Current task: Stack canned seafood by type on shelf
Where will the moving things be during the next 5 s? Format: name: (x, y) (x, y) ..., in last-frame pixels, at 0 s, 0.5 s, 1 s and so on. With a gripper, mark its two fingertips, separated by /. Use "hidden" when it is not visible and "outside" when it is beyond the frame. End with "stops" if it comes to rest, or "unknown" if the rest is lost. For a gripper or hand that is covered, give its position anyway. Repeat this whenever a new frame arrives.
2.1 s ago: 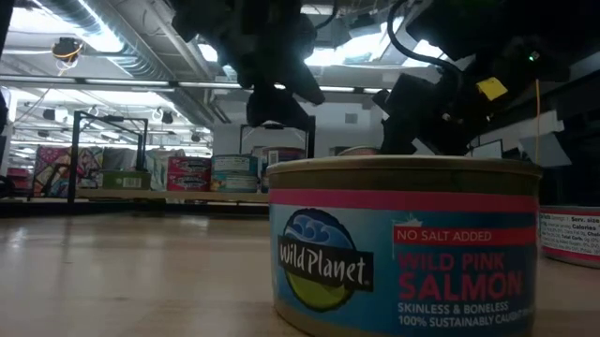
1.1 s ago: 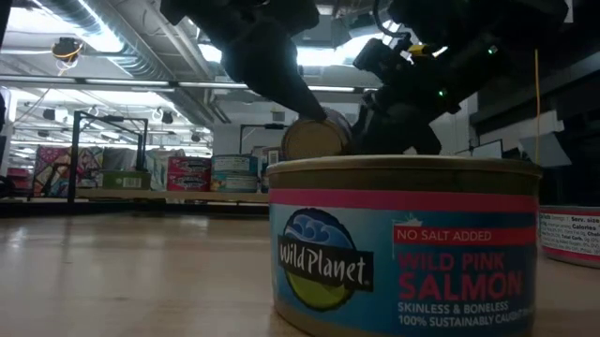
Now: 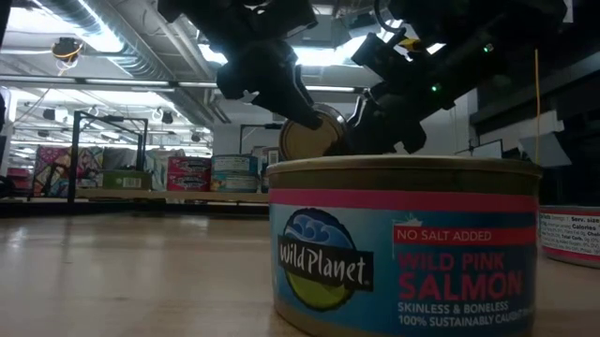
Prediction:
blue and pink salmon can: (315, 136) (299, 124) (278, 99) (274, 103) (278, 129) (280, 133) stops
robot's left gripper: (319, 118)/(317, 124) (311, 113)/(308, 120) (283, 64)/(284, 75) (273, 92)/(272, 107) (285, 115)/(282, 131) (286, 121)/(283, 137) (286, 119)/(283, 140) (288, 117)/(286, 139) (288, 123)/(288, 143) (284, 126)/(284, 144) (286, 122)/(288, 136)
robot's right gripper: (328, 157)/(329, 147) (333, 162)/(336, 146) (374, 147)/(370, 131) (373, 137)/(369, 123) stops

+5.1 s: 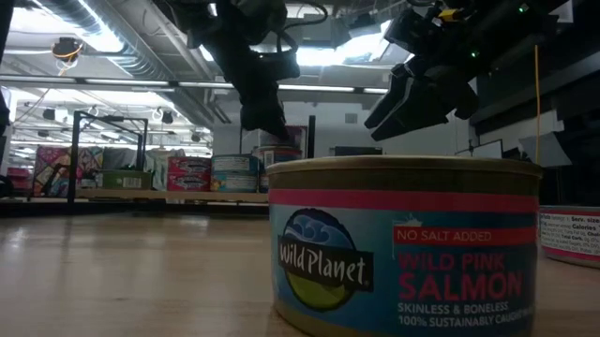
robot's left gripper: (284, 123)/(287, 138) (291, 119)/(293, 134) (305, 104)/(305, 119) (265, 132)/(268, 130) (114, 37)/outside outside outside outside outside outside outside

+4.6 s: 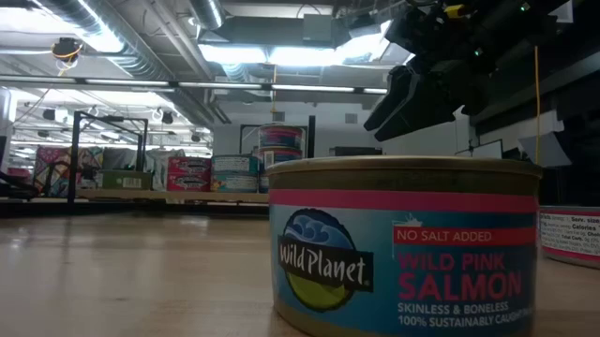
green-labelled seafood can: hidden hidden hidden hidden hidden (38, 162) (178, 171) (153, 148) (178, 123) (176, 103) (138, 122)
robot's left gripper: outside outside outside outside outside outside (159, 163)/(150, 161) (140, 131)/(129, 135) (163, 108)/(155, 117) (163, 89)/(159, 97) (109, 108)/(107, 117)

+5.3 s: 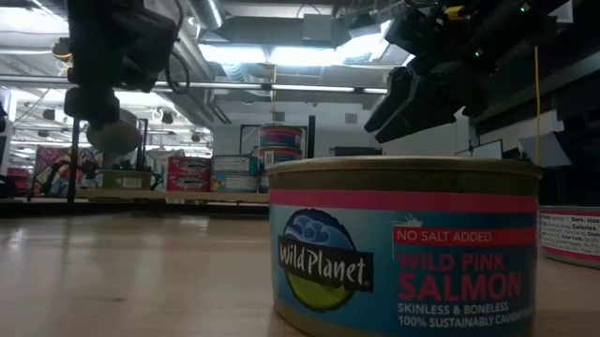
green-labelled seafood can: (114, 133) (117, 144) (120, 153) (121, 153) (121, 153) (120, 153) (121, 153) (126, 155) stops
robot's left gripper: (99, 117)/(98, 128) (98, 126)/(97, 138) (108, 134)/(107, 146) (112, 136)/(111, 148) (105, 136)/(106, 148) (106, 142)/(106, 154) (105, 141)/(106, 152) (115, 135)/(115, 147) (113, 138)/(112, 150) (111, 144)/(110, 155) (108, 141)/(107, 158)

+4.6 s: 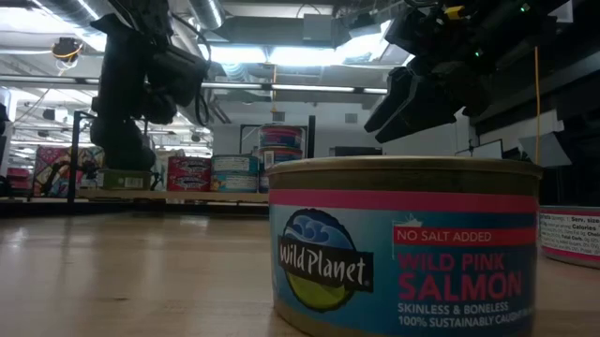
robot's left gripper: (110, 144)/(109, 156) (109, 141)/(107, 158) (85, 142)/(81, 157) (80, 146)/(78, 158) (60, 144)/(57, 155) (55, 144)/(55, 154) (105, 118)/(113, 119) (48, 88)/(46, 67) outside outside outside

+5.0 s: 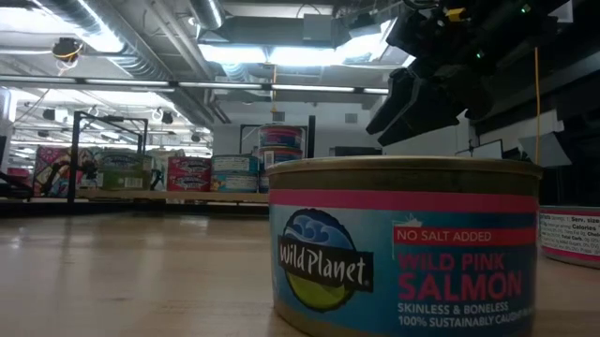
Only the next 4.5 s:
robot's left gripper: outside outside outside outside outside outside outside outside outside (127, 169)/(115, 171)

